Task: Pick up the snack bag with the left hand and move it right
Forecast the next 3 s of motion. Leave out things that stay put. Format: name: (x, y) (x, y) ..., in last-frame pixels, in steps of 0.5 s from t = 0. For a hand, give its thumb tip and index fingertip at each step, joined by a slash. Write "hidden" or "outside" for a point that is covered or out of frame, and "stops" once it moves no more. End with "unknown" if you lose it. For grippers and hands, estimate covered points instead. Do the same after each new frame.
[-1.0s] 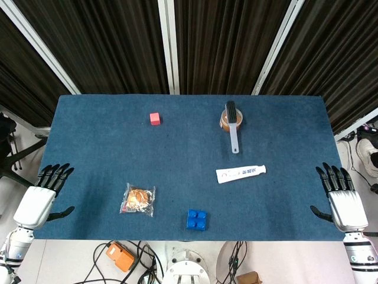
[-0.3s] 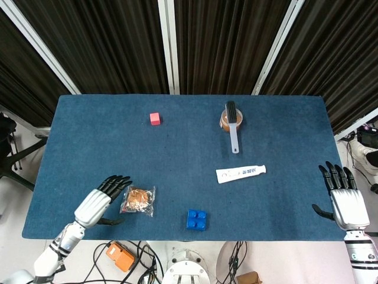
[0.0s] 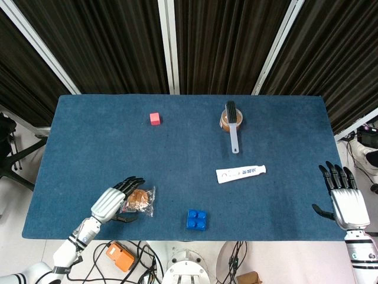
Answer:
clear snack bag with pastry: (138, 200) (136, 200) (147, 189) (179, 189) (196, 191) stops
left robot hand: (136, 218)/(145, 181) (141, 207)/(146, 187) (155, 193)/(157, 180) (186, 195)/(190, 181) (200, 200)/(208, 182) (179, 202)/(192, 166) (101, 192)/(106, 153)

